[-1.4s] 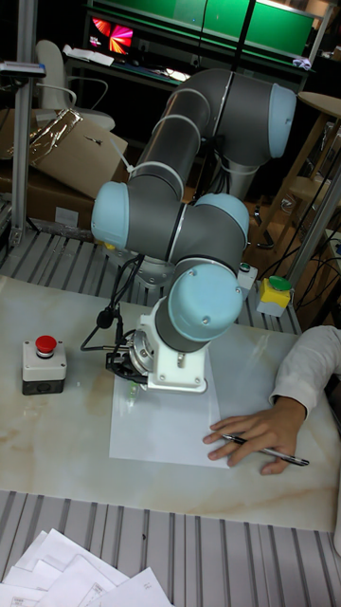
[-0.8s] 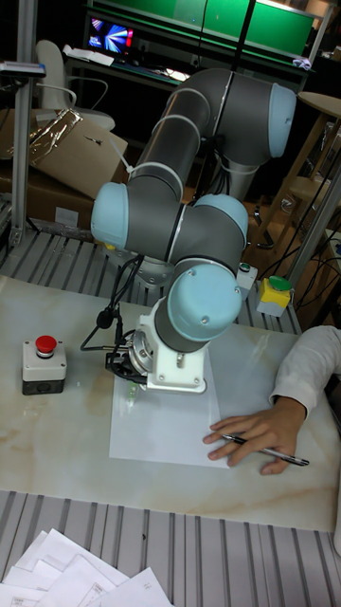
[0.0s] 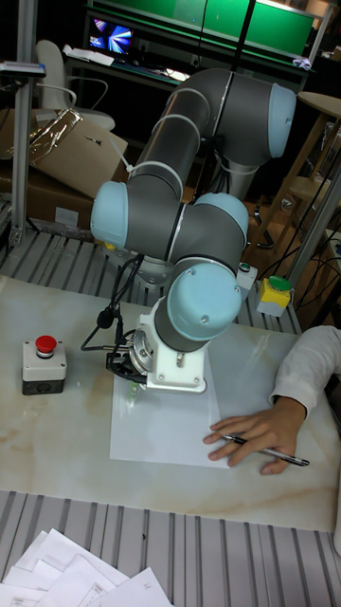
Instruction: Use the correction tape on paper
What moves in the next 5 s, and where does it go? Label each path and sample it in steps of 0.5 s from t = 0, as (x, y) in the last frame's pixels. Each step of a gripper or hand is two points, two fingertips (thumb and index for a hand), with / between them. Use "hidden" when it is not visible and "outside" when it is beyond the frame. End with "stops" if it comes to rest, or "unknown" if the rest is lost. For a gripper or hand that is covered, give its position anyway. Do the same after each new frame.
green correction tape dispenser: (134, 387) (134, 390) (133, 393) (133, 395) (133, 395) (133, 394) (133, 392) (133, 390) (133, 388) (132, 386) (134, 383)
human hand: (263, 473)/(209, 457) (235, 436)/(196, 420) (208, 400)/(184, 384) (186, 371)/(173, 355) (185, 372)/(172, 356) (185, 372)/(171, 356) (184, 371)/(170, 355) (184, 370)/(170, 354) stops

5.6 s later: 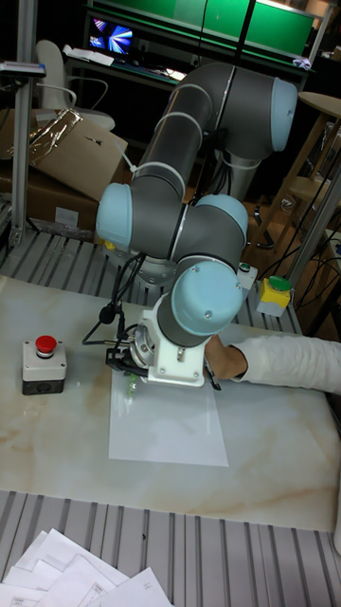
green correction tape dispenser: (132, 381) (129, 385) (128, 388) (127, 390) (127, 392) (126, 391) (125, 391) (125, 390) (126, 390) (126, 389) (129, 404)
black robot gripper: (127, 374)/(139, 377) (122, 379)/(134, 382) (121, 381)/(133, 384) (121, 382)/(133, 384) (120, 382)/(133, 385) (120, 382)/(132, 385) (119, 382)/(132, 384) (119, 381)/(131, 384) (119, 381)/(132, 383) (120, 380)/(132, 383) (122, 397)/(134, 399)
human hand: (183, 367)/(170, 351) (185, 371)/(173, 355) (184, 374)/(172, 357) (181, 376)/(170, 359) (179, 378)/(168, 360) (177, 379)/(168, 359) (176, 379)/(168, 358) (175, 379)/(168, 357) (176, 378)/(169, 356) (177, 376)/(169, 355) (240, 369)/(226, 348)

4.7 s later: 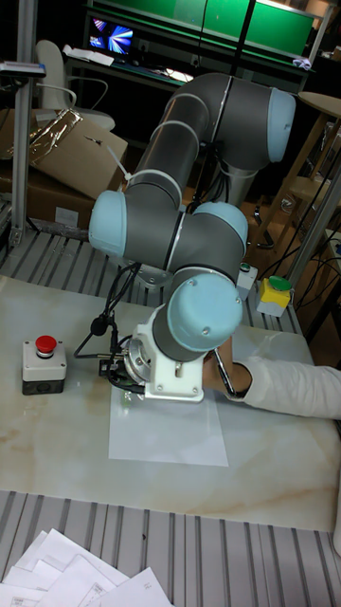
green correction tape dispenser: (127, 389) (131, 415) (134, 432) (136, 445) (142, 458) (149, 471) (154, 480) (157, 484) (158, 485) stops
black robot gripper: (120, 380)/(133, 382) (123, 407)/(135, 409) (124, 425)/(137, 427) (126, 437)/(138, 438) (132, 451)/(144, 452) (138, 465)/(150, 465) (143, 476)/(156, 475) (146, 481)/(158, 480) (147, 483)/(159, 481) (149, 482)/(161, 481) (151, 481)/(164, 480)
human hand: (177, 376)/(169, 355) (283, 365)/(263, 343) (322, 390)/(303, 373) (316, 439)/(306, 430) (306, 450)/(287, 449) (286, 460)/(255, 460) (227, 499)/(189, 481) (205, 514)/(163, 490) (205, 514)/(165, 491) (206, 515)/(165, 493) (207, 516)/(164, 496)

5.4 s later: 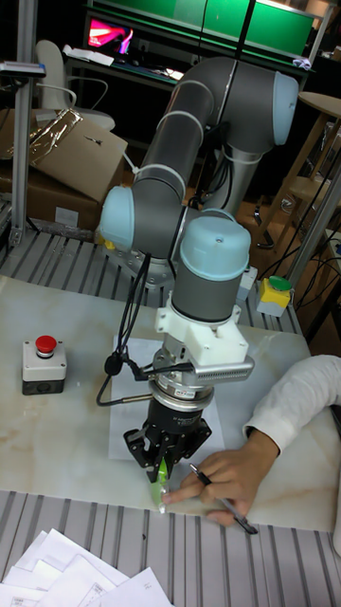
green correction tape dispenser: (160, 484) (157, 460) (149, 417) (143, 401) (137, 392) (133, 384) (133, 385) stops
black robot gripper: (153, 481)/(166, 480) (150, 457)/(163, 457) (143, 413)/(155, 415) (137, 398)/(149, 399) (132, 389)/(144, 390) (127, 382)/(139, 383) (128, 382)/(140, 384) stops
human hand: (208, 516)/(164, 499) (319, 456)/(272, 466) (290, 455)/(249, 450) (280, 456)/(235, 446) (275, 458)/(224, 445) (271, 459)/(216, 444) stops

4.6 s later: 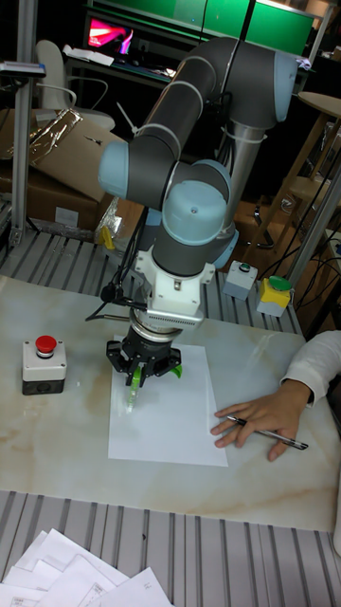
green correction tape dispenser: (134, 388) (135, 387) (135, 387) (134, 386) (133, 385) (132, 383) (132, 382) (130, 377) (127, 371) (125, 366) (128, 375)
black robot gripper: (128, 385)/(141, 387) (129, 385)/(141, 386) (129, 384)/(141, 385) (128, 383)/(140, 384) (127, 382)/(139, 384) (127, 380)/(139, 382) (126, 379)/(138, 381) (124, 374)/(136, 376) (121, 367)/(133, 369) (119, 362)/(131, 364) (122, 371)/(134, 373)

